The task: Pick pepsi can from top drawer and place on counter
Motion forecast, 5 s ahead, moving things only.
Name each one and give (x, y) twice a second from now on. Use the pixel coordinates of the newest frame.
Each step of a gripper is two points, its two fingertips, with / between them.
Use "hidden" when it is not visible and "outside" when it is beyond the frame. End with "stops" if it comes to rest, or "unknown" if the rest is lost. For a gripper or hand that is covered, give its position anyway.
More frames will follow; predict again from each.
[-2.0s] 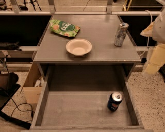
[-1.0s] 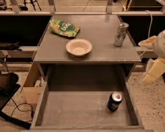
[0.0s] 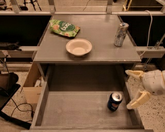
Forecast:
blue pepsi can: (115, 102) (115, 102) (115, 102) (115, 102) (114, 100) (115, 99) (115, 95) (114, 68) (114, 38) (111, 16) (108, 13)
white gripper with yellow fingers: (126, 71)/(127, 107) (121, 77)/(121, 110) (118, 81)/(117, 111) (115, 84)/(114, 110) (112, 89)/(111, 104) (112, 88)/(112, 102) (112, 85)/(112, 99) (109, 56)/(109, 71) (111, 23)/(107, 41) (109, 3)/(103, 16) (106, 1)/(100, 10)

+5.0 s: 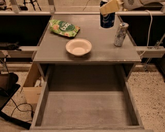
blue pepsi can: (108, 13) (101, 10) (94, 7) (94, 12) (93, 17) (94, 22) (93, 25) stops
white gripper with yellow fingers: (106, 1)/(100, 10) (99, 0)/(94, 6) (93, 0)/(88, 3) (92, 4)/(88, 8) (91, 8)/(87, 14) (92, 14)/(88, 19) (91, 17)/(88, 22) (91, 17)/(88, 22) (91, 17)/(88, 22) (92, 16)/(85, 24) (93, 13)/(85, 22)

